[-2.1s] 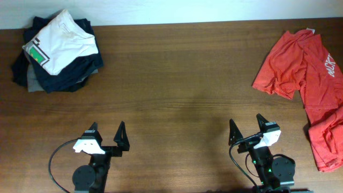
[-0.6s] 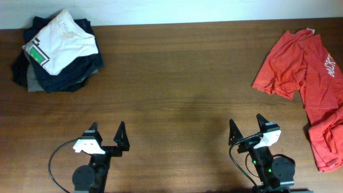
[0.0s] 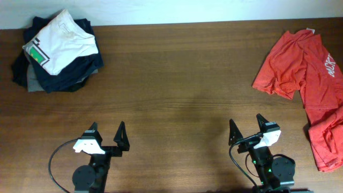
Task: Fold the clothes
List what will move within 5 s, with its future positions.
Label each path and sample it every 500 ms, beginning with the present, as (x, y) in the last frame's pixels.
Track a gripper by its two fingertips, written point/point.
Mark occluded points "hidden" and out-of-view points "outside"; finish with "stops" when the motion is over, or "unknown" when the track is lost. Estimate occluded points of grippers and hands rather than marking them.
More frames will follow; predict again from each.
red T-shirt with white lettering: (313, 88) (313, 88) (313, 88) (313, 88) (312, 89) (245, 98) (229, 101) (229, 101) (230, 100) (221, 102) (208, 107)
robot's right gripper: (232, 120)/(257, 115) (224, 128)/(238, 115) (255, 50)/(284, 53) (248, 79)/(264, 83) (254, 84)/(254, 84) (151, 110)/(151, 110) (216, 82)/(240, 84) (239, 94)/(262, 99) (255, 101)/(256, 101) (218, 48)/(219, 48) (183, 74)/(183, 74)

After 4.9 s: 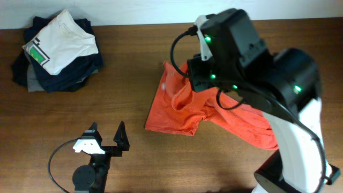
red T-shirt with white lettering: (208, 106) (206, 110) (219, 102) (210, 104) (202, 106) (196, 107) (195, 107) (194, 107) (194, 107) (194, 104) (195, 74)
robot's left gripper: (96, 124)/(122, 123) (95, 124)/(121, 123) (105, 121)/(130, 123) (137, 113)/(160, 121) (138, 127)/(139, 127) (99, 124)/(99, 124) (102, 124)/(102, 124) (102, 123)/(102, 123) (102, 123)/(102, 123) (100, 125)/(100, 125) (56, 90)/(56, 90)
robot's right gripper: (192, 66)/(192, 66) (197, 62)/(198, 62) (286, 31)/(320, 43) (267, 115)/(298, 127) (263, 109)/(294, 120) (259, 127)/(284, 143) (262, 135)/(273, 147) (267, 138)/(268, 139) (264, 135)/(273, 144) (274, 133)/(275, 133) (329, 92)/(330, 92)

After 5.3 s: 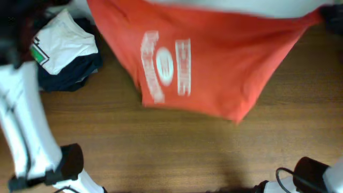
red T-shirt with white lettering: (196, 53) (165, 61) (165, 61) (165, 61) (180, 80) (189, 90) (188, 87) (187, 87) (186, 86) (180, 89) (177, 91)
robot's left gripper: outside (95, 46)/(95, 46) (90, 56)/(90, 56) (89, 56)/(89, 56) (108, 99)/(108, 99) (105, 131)/(105, 131) (112, 96)/(112, 96) (95, 85)/(119, 78) (126, 122)/(127, 121) (113, 136)/(113, 136) (107, 121)/(107, 121)
robot's right gripper: (330, 6)/(331, 7) (265, 52)/(278, 59) (206, 114)/(221, 119) (217, 118)/(217, 118) (288, 116)/(288, 116) (299, 120)/(299, 120) (286, 103)/(286, 103) (276, 88)/(302, 103) (249, 115)/(257, 119) (260, 127)/(260, 127) (263, 122)/(264, 123)

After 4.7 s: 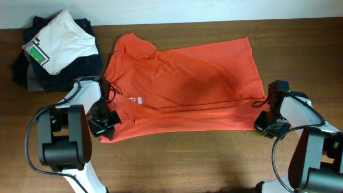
red T-shirt with white lettering: (177, 91) (177, 91) (176, 100) (176, 100) (176, 100) (176, 100) (176, 100) (176, 100) (177, 106) (180, 121) (178, 121)
robot's left gripper: (110, 138)/(110, 138) (123, 129)/(123, 129) (111, 145)/(114, 143) (125, 135)/(139, 126) (130, 134)/(135, 131) (134, 125)/(134, 125) (142, 103)/(145, 102) (126, 125)/(126, 125) (130, 135)/(130, 135) (112, 112)/(137, 106) (105, 59)/(126, 62)
robot's right gripper: (266, 136)/(266, 136) (253, 124)/(253, 124) (263, 141)/(264, 142) (253, 128)/(277, 141) (253, 128)/(277, 141) (253, 128)/(277, 141) (253, 128)/(277, 141) (255, 125)/(255, 125) (242, 127)/(242, 127) (255, 128)/(274, 143) (244, 129)/(266, 141)

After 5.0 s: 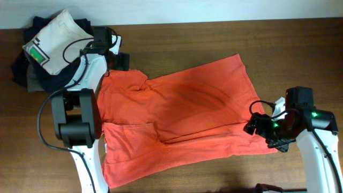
red T-shirt with white lettering: (178, 121) (178, 121) (178, 121) (178, 122) (186, 135) (186, 141) (185, 142) (180, 142) (159, 141) (162, 141) (174, 140)
robot's left gripper: (105, 59)/(126, 62) (116, 68)/(116, 68) (117, 67)/(117, 67) (115, 74)/(115, 74) (106, 115)/(106, 115) (103, 146)/(122, 142) (142, 138)/(142, 138) (116, 143)/(116, 143) (84, 124)/(88, 121) (81, 126)/(95, 119) (87, 122)/(98, 116)
robot's right gripper: (244, 129)/(266, 141) (240, 57)/(266, 62) (226, 58)/(246, 60) (254, 63)/(254, 63) (274, 88)/(274, 88) (278, 114)/(299, 122) (244, 125)/(244, 125) (241, 125)/(242, 125) (242, 122)/(243, 122) (233, 132)/(243, 139) (264, 117)/(264, 118)

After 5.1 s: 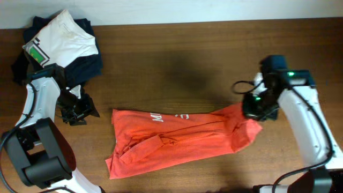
red T-shirt with white lettering: (176, 139) (172, 140) (167, 141) (166, 141) (166, 140) (166, 140) (166, 140) (167, 141) (171, 140) (179, 137) (180, 133)
robot's left gripper: (87, 122)/(98, 116) (87, 123)/(99, 116) (87, 123)/(99, 116) (87, 123)/(99, 116) (89, 124)/(98, 119) (95, 125)/(101, 121) (102, 138)/(122, 130) (118, 148)/(131, 140) (122, 123)/(122, 123) (185, 126)/(193, 127) (150, 129)/(176, 130)
robot's right gripper: (250, 117)/(251, 117) (195, 130)/(201, 130) (194, 129)/(216, 129) (190, 128)/(194, 128) (179, 105)/(197, 106) (177, 117)/(187, 118) (258, 76)/(282, 90) stops

